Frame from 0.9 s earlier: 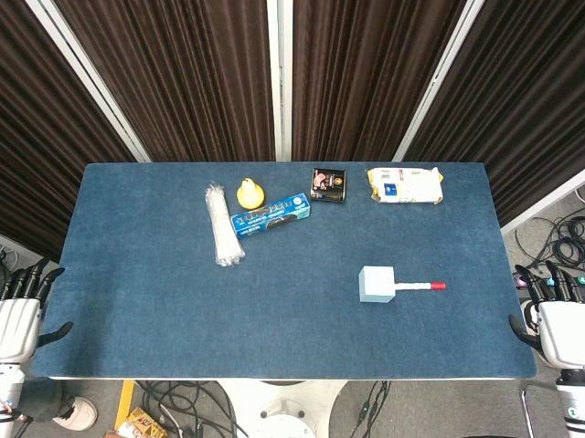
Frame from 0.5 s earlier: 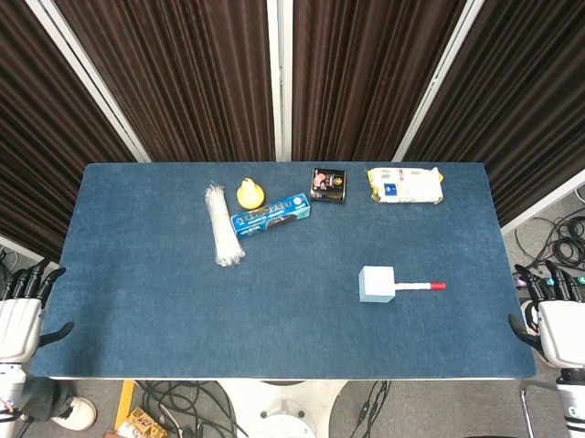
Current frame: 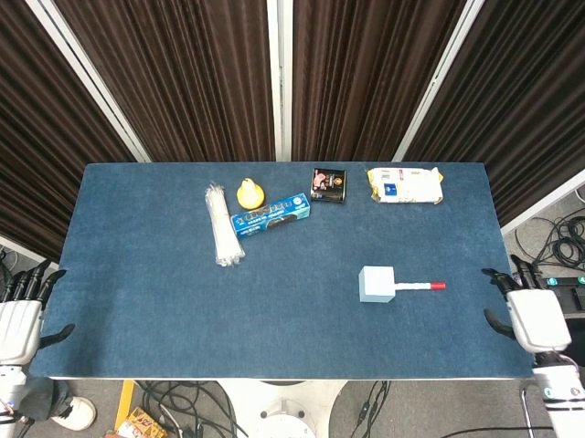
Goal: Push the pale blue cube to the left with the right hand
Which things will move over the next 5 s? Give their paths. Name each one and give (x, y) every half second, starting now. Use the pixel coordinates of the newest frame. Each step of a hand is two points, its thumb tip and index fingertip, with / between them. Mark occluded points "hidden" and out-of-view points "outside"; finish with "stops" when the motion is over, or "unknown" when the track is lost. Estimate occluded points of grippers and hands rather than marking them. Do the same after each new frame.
pale blue cube: (377, 284) (377, 284) (377, 284) (377, 284) (377, 284) (377, 284) (368, 285) (343, 289) (324, 293) (310, 297) (272, 308)
white marker with red cap: (420, 287) (420, 287) (420, 287) (420, 287) (420, 288) (424, 287) (416, 283) (383, 282) (366, 283) (354, 289) (315, 297)
right robot hand: (485, 309)/(483, 270) (451, 299)/(445, 270) (428, 293)/(420, 272) (424, 293)/(417, 277) (422, 293)/(416, 279) (427, 291)/(422, 277) (421, 289)/(417, 274) (387, 287)/(381, 272) (371, 287)/(363, 272) (361, 293)/(351, 278) (321, 300)/(310, 287)

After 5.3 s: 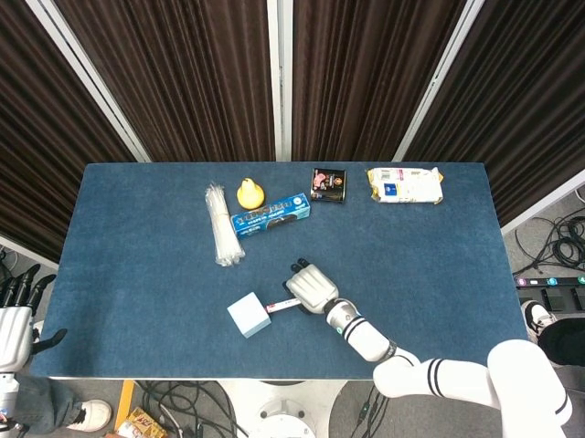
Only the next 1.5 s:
white marker with red cap: (292, 302) (333, 284) (366, 267) (367, 254)
right robot hand: (298, 305)/(286, 292) (341, 287)/(331, 273) (387, 278)/(374, 253) (443, 287)/(438, 242)

